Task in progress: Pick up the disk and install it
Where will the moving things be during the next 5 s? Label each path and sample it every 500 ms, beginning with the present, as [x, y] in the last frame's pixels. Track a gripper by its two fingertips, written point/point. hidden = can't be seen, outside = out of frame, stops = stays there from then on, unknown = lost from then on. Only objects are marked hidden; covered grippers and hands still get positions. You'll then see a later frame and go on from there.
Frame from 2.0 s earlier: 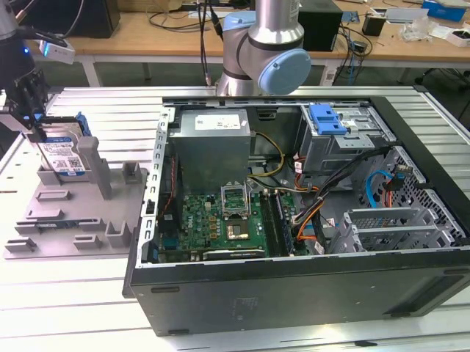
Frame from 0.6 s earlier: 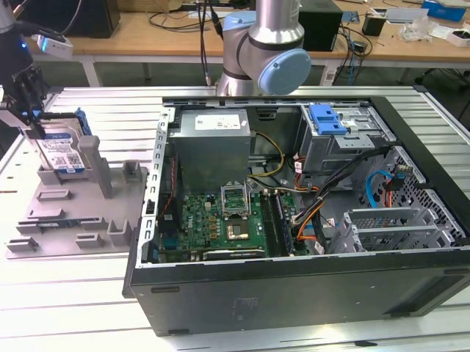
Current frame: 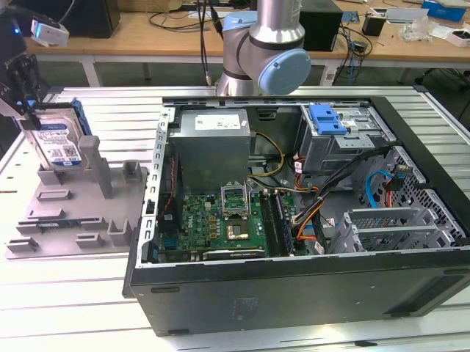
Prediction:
hard disk in blue caddy: [59, 138] [56, 132] [53, 126] [50, 120] [46, 112] [41, 100] [36, 86] [29, 71] [25, 60] [26, 61] [33, 62]
gripper: [35, 116]/[29, 125] [32, 110]/[26, 119] [29, 103]/[23, 112] [26, 96]/[19, 105] [22, 89]/[15, 97] [16, 77]/[9, 86] [7, 60]/outside outside outside outside outside

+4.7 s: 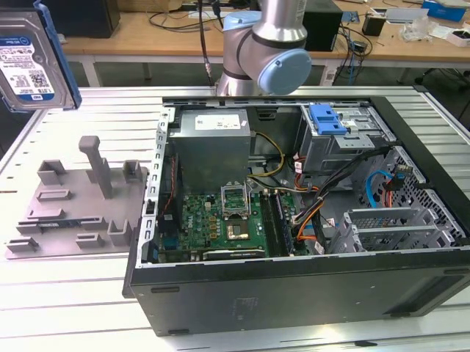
hard disk in blue caddy: [26, 61] [37, 62] [48, 64] [61, 66] [74, 68] [88, 70] [104, 73] [123, 76] [139, 78] [164, 82] [188, 87]
gripper: outside [3, 31]/outside [12, 32]/[3, 40] [22, 34]/[13, 42] [39, 36]/[32, 44] [57, 39]/[50, 47] [73, 41]/[66, 49] [94, 44]/[89, 52] [113, 46]/[108, 55] [142, 50]/[139, 59] [164, 54]/[162, 64]

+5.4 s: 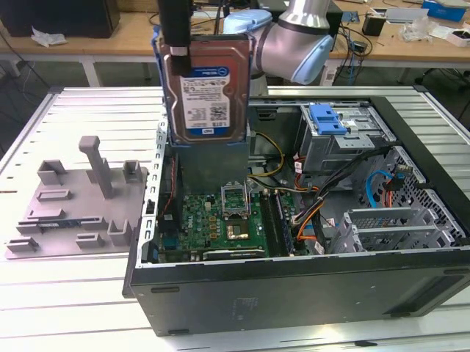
hard disk in blue caddy: [206, 90] [218, 95] [232, 100] [253, 108] [269, 113] [282, 117] [296, 121] [309, 125] [316, 128] stops
gripper: [180, 59]/[179, 69] [192, 63]/[192, 73] [206, 69]/[207, 80] [221, 74]/[222, 85] [249, 82]/[253, 94] [272, 88]/[277, 101] [290, 93]/[296, 107] stops

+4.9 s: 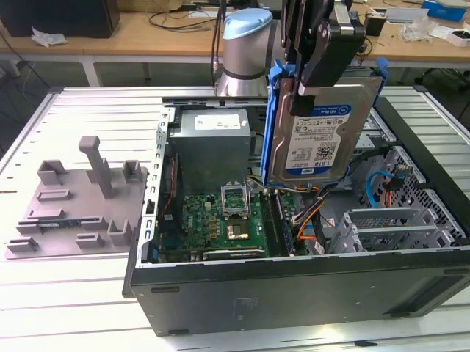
hard disk in blue caddy: [316, 128] [317, 131] [314, 131] [313, 131] [312, 131] [313, 133] [315, 135] [326, 140] [337, 145] [354, 150] [371, 154]
gripper: [291, 94]/[297, 108] [292, 96]/[298, 111] [290, 96]/[296, 111] [288, 96]/[293, 112] [288, 97]/[293, 112] [288, 97]/[293, 112] [289, 99]/[294, 114] [297, 104]/[304, 120] [312, 109]/[320, 126] [327, 114]/[335, 131] [348, 119]/[358, 137]

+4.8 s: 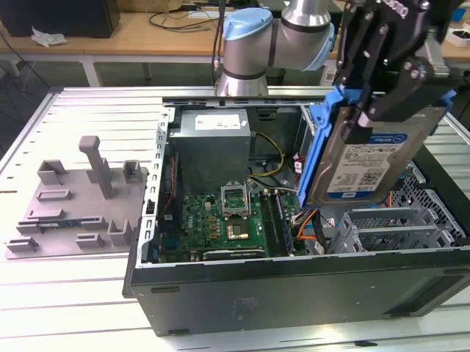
hard disk in blue caddy: [364, 153] [381, 156] [396, 158] [411, 160] [419, 161] [427, 162] stops
gripper: [341, 118]/[350, 135] [357, 121]/[367, 139] [375, 124]/[386, 142] [392, 126]/[405, 145] [408, 128]/[422, 147] [415, 129]/[429, 148] stops

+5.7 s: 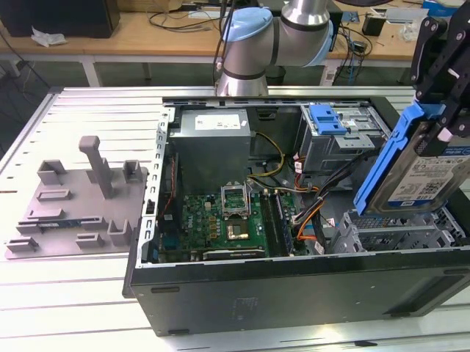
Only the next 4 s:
gripper: [412, 131]/[426, 149] [411, 132]/[425, 150] [410, 133]/[424, 151] [410, 134]/[424, 152] [409, 135]/[423, 153] [409, 136]/[423, 153] [408, 136]/[422, 154] stops

